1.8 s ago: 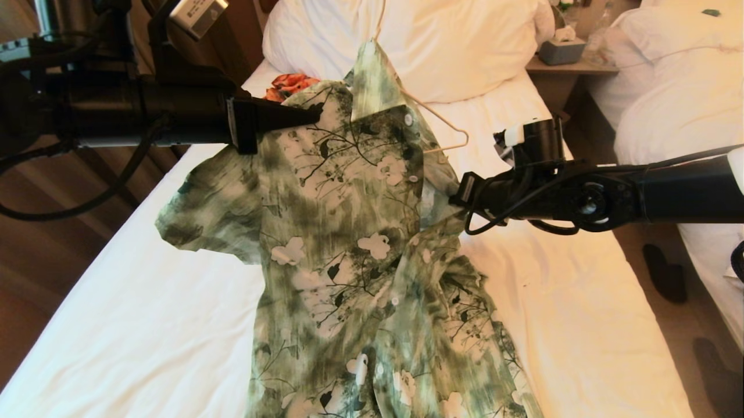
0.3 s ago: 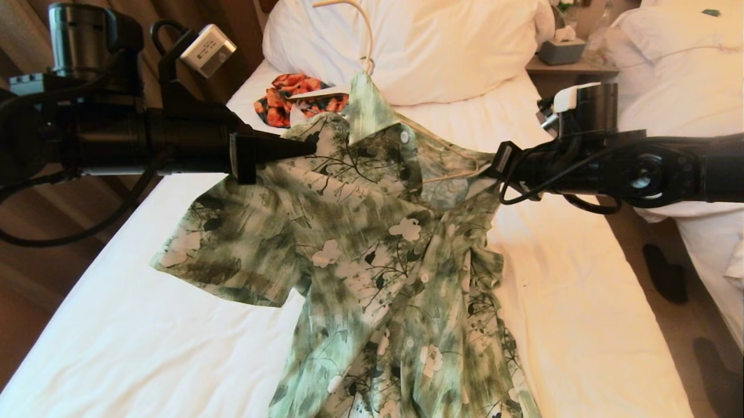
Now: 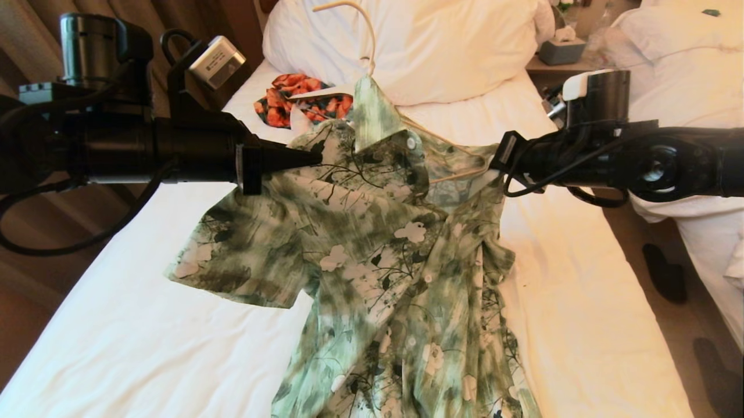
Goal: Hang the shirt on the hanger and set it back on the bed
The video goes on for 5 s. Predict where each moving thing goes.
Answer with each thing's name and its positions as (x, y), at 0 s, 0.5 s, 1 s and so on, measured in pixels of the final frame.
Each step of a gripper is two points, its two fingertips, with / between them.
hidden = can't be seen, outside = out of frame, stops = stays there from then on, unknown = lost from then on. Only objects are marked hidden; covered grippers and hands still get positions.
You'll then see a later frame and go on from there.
green floral shirt: (372, 267) (372, 267) (365, 264) (369, 268) (375, 269) (382, 266) (379, 263) (372, 260) (384, 253) (402, 246) (407, 226)
thin cream hanger: (378, 137) (383, 132) (372, 128) (377, 136) (383, 141) (390, 138) (386, 136) (378, 131) (386, 122) (400, 115) (405, 89)
robot's left gripper: (319, 160)/(321, 162) (329, 164)/(330, 166) (316, 151)/(317, 153) (314, 164)/(316, 166) (325, 173)/(327, 175) (335, 170)/(337, 172) (331, 153)/(333, 154) (315, 147)/(316, 149) (330, 144)/(332, 145) (352, 133)/(355, 134) (354, 107)/(357, 108)
robot's right gripper: (484, 164)/(485, 165) (477, 162)/(478, 162) (482, 170)/(483, 171) (486, 170)/(487, 171) (476, 158)/(476, 158) (460, 143)/(461, 143) (463, 133)/(464, 134) (477, 128)/(478, 128) (470, 118)/(471, 119) (465, 109)/(466, 110) (467, 88)/(468, 89)

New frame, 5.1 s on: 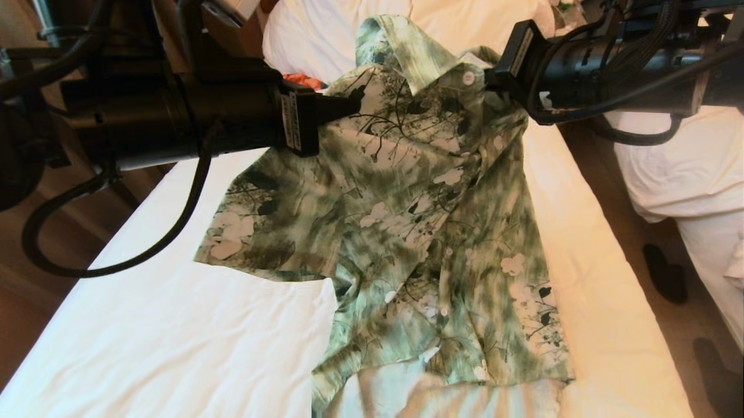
green floral shirt: (407, 223) (418, 211) (424, 202) (429, 203) (436, 215) stops
thin cream hanger: (405, 84) hidden hidden hidden hidden hidden hidden hidden hidden hidden (424, 116)
robot's left gripper: (355, 108)/(358, 109) (368, 88)/(372, 89) (388, 52)/(392, 53) (410, 44)/(413, 44) outside (427, 18)/(429, 18) (424, 21)/(427, 21) (422, 16)/(424, 16) (418, 8)/(420, 7) (414, 6)/(416, 5) (412, 4)/(414, 3)
robot's right gripper: (468, 84)/(469, 85) (481, 63)/(482, 64) (508, 28)/(509, 29) (505, 7)/(519, 32) outside/(522, 54) outside/(530, 54) (483, 2)/(528, 71) (473, 12)/(520, 79) (458, 53)/(511, 110) (448, 110)/(508, 153) (468, 159)/(534, 189)

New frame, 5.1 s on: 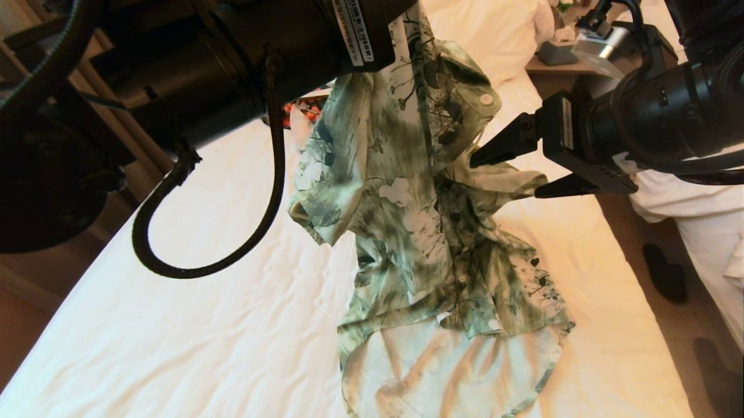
robot's right gripper: (471, 165)/(538, 193) (481, 157)/(548, 188) (482, 149)/(549, 182) (497, 159)/(536, 177) (517, 154)/(519, 155) (507, 143)/(508, 143) (486, 139)/(503, 146) (460, 136)/(501, 148) (439, 136)/(489, 144) (434, 139)/(478, 142) (453, 121)/(455, 121)

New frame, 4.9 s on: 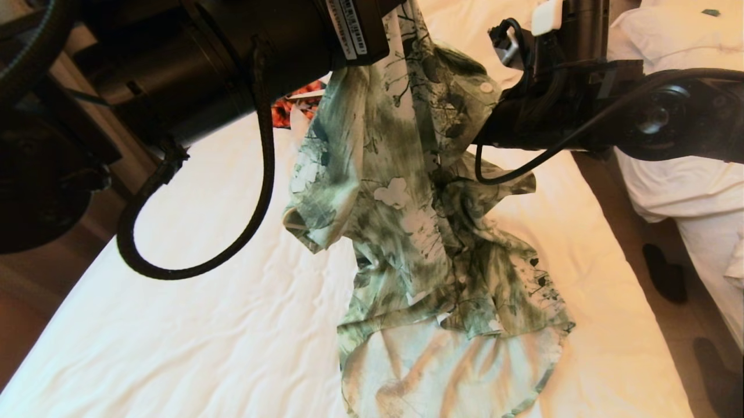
green floral shirt: (429, 218) (427, 216) (421, 211) (419, 212) (421, 223) (428, 233) (431, 247) (431, 244) (440, 230) (453, 216) (470, 205)
thin cream hanger: (423, 109) (421, 104) (423, 95) (426, 102) (430, 116) (436, 125) (440, 132) (446, 121) (468, 94) (492, 68) (512, 57)
robot's left gripper: outside outside outside outside (383, 22)/(385, 22) (368, 29)/(420, 23) (326, 76)/(396, 85) (279, 105)/(342, 133) (254, 207)/(303, 262) (202, 251)/(205, 253) (90, 304)/(90, 305)
robot's right gripper: (449, 127)/(459, 128) (460, 109)/(462, 109) (483, 79)/(484, 79) (501, 69)/(503, 70) (502, 67)/(504, 68) (502, 67)/(504, 67) (512, 52)/(513, 53) (524, 33)/(526, 34) outside outside outside

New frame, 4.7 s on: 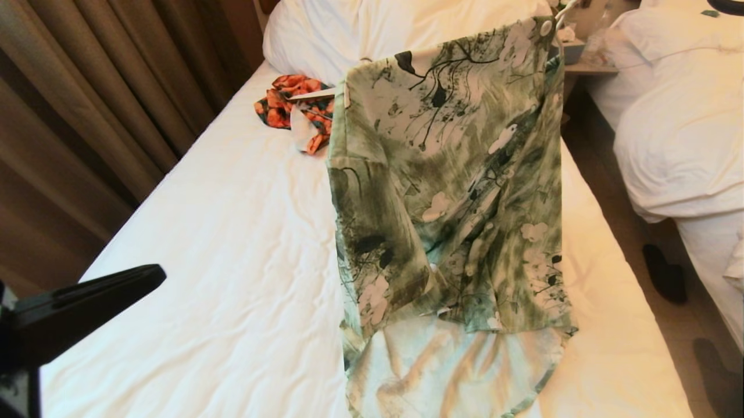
green floral shirt: (457, 211) (476, 202) (495, 193) (496, 188) (494, 185) (498, 182) (498, 178) (494, 169) (497, 151) (504, 157) (511, 166)
thin cream hanger: (500, 60) (517, 56) (535, 52) (534, 45) (532, 40) (536, 34) (536, 28) (530, 15) hidden hidden (544, 28)
robot's left gripper: (162, 274)/(163, 275) (66, 308)/(67, 309) (10, 324)/(11, 325) outside outside outside (55, 262)/(56, 262) (269, 224)/(269, 224) (301, 212)/(302, 212) (293, 207)/(294, 207) (308, 233)/(309, 234)

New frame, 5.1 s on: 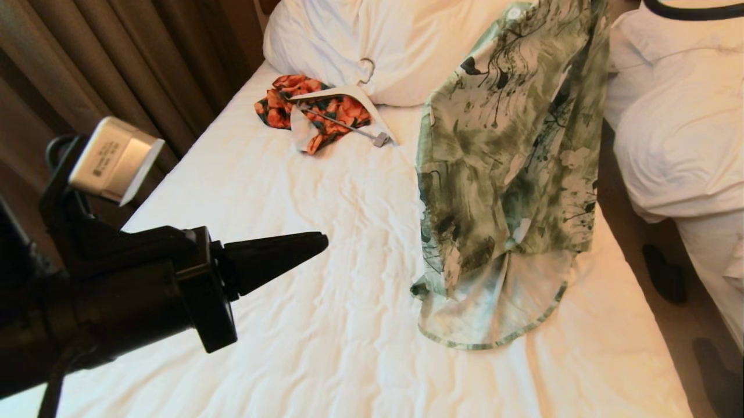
green floral shirt: (513, 168) (512, 175) (512, 181) (512, 185) (513, 183) (510, 185) (508, 186) (506, 186) (503, 186) (508, 191) (510, 193)
thin cream hanger: (544, 28) (544, 40) (543, 52) (544, 59) (546, 56) (540, 58) (534, 61) (528, 61) (522, 60) (535, 71) (539, 78)
robot's left gripper: (321, 240)/(325, 242) (393, 226)/(433, 247) (426, 224)/(482, 253) (438, 219)/(503, 250) (407, 237)/(469, 268) (397, 215)/(461, 243) (413, 207)/(476, 233) (418, 210)/(480, 234) stops

